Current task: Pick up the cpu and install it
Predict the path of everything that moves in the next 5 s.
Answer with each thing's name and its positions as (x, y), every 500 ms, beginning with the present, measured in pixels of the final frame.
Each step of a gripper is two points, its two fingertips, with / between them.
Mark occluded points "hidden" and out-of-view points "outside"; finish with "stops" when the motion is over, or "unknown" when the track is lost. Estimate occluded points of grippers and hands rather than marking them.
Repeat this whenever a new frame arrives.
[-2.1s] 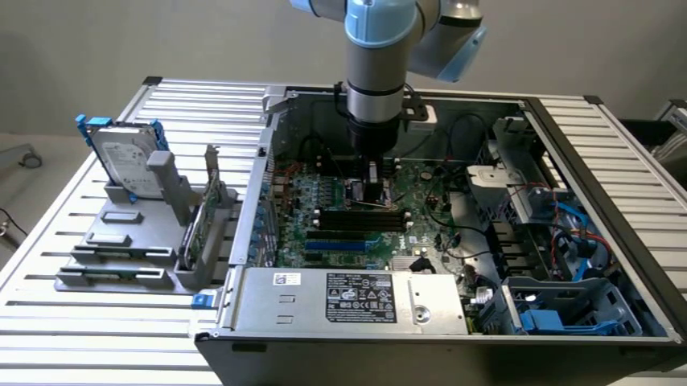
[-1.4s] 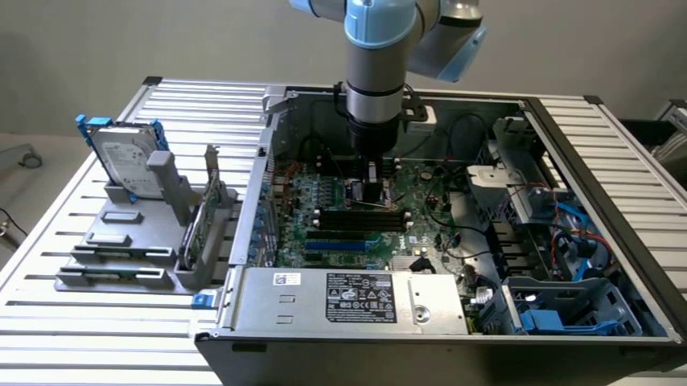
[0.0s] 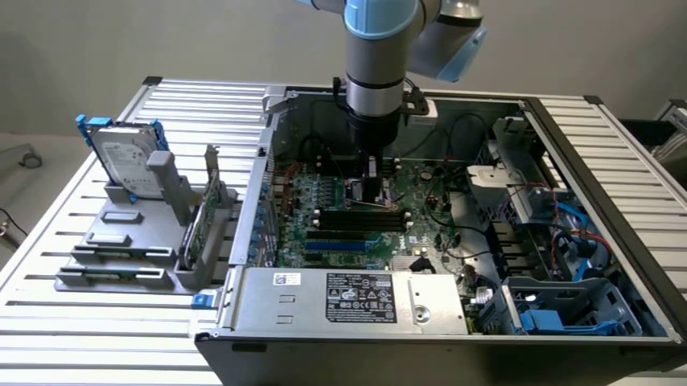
gripper: (369, 200)/(368, 177) (366, 195)/(365, 173) (359, 188)/(359, 174) (350, 181)/(350, 178) (342, 178)/(342, 178) (340, 178)/(340, 178) (340, 178)/(340, 178) (340, 178)/(340, 178) (342, 175)/(342, 175) (350, 170)/(350, 170) (364, 170)/(364, 169)

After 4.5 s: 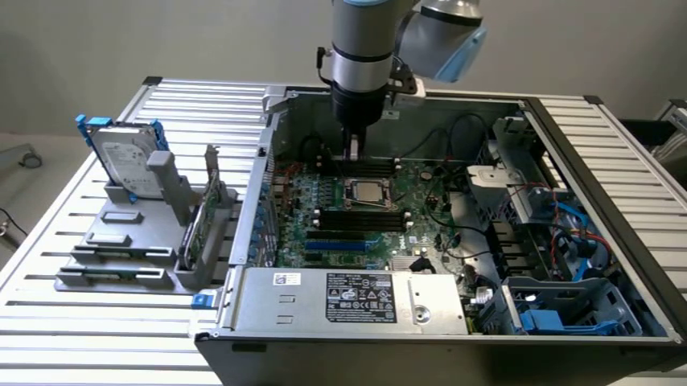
gripper: (350, 170)/(350, 170) (364, 170)/(364, 169) (377, 170)/(377, 169) (391, 169)/(391, 169) (406, 167)/(406, 167) (419, 164)/(419, 164) (426, 164)/(426, 164) (427, 168)/(427, 167) (426, 172)/(425, 171) (424, 174)/(424, 174) (418, 174)/(418, 173)

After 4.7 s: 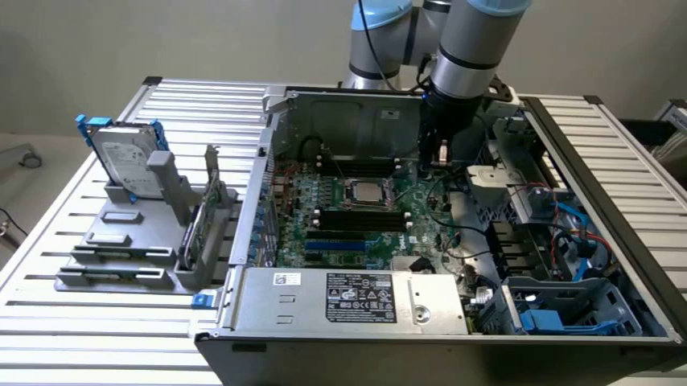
metal CPU socket locking lever: (401, 195) (396, 191) (390, 187) (384, 184) (380, 184) (376, 185) (372, 187) (367, 192) stops
gripper: (422, 174)/(422, 173) (415, 173)/(415, 173) (404, 173)/(404, 173) (393, 173)/(393, 173) (386, 173)/(386, 172) (382, 173)/(382, 173) (369, 174)/(369, 173) (360, 175)/(360, 175) (356, 176)/(356, 176) (354, 178)/(354, 178) (352, 180)/(352, 180)

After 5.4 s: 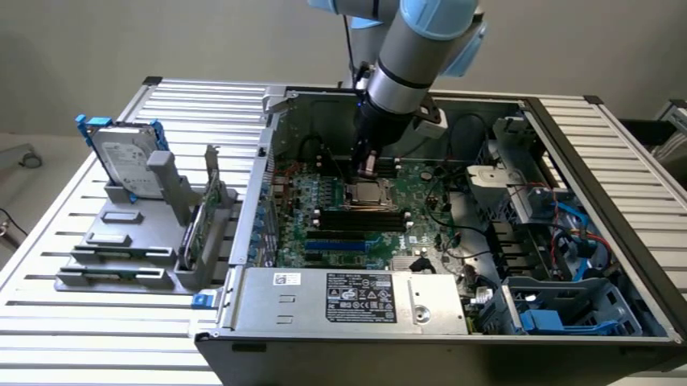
gripper: (351, 181)/(351, 181) (350, 183)/(350, 183) (349, 184)/(349, 183) (349, 184)/(349, 184) (349, 186)/(349, 186) (348, 188)/(348, 188) (348, 189)/(348, 189) (347, 188)/(347, 188) (347, 187)/(347, 186) (341, 183)/(341, 183) (332, 179)/(332, 179)

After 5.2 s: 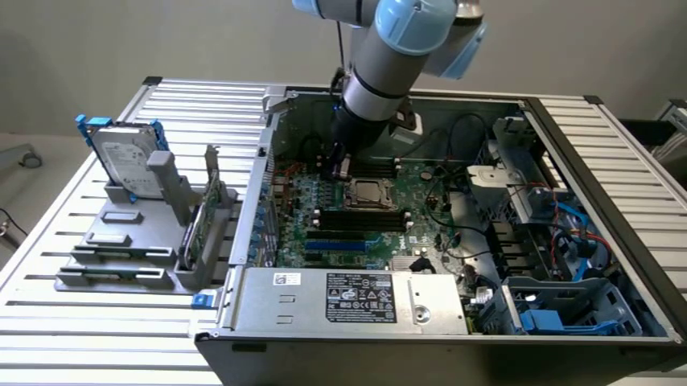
gripper: (328, 178)/(328, 178) (323, 176)/(323, 176) (323, 176)/(323, 176) (323, 176)/(323, 176) (323, 176)/(323, 176) (317, 174)/(317, 174) (314, 169)/(314, 169) (315, 165)/(315, 164) (317, 163)/(317, 163) stops

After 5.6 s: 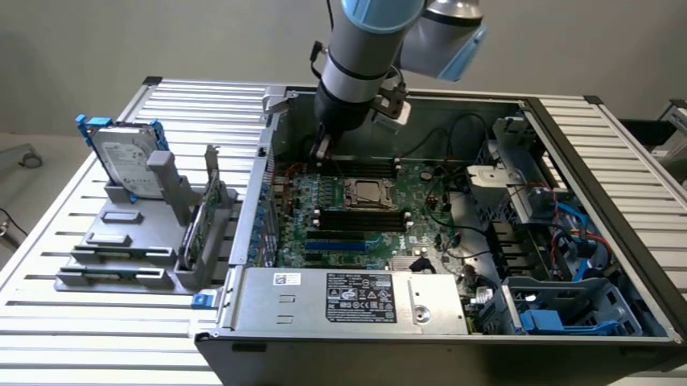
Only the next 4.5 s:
thin metal CPU socket lever: (336, 166) (336, 166) (336, 166) (336, 166) (342, 166) (348, 166) (354, 166) stops
gripper: (322, 159)/(323, 158) (323, 157)/(323, 156) (322, 155)/(322, 155) (322, 154)/(322, 154) (323, 154)/(324, 153) (327, 153)/(327, 153) (332, 152)/(332, 152) (336, 152)/(336, 151) stops

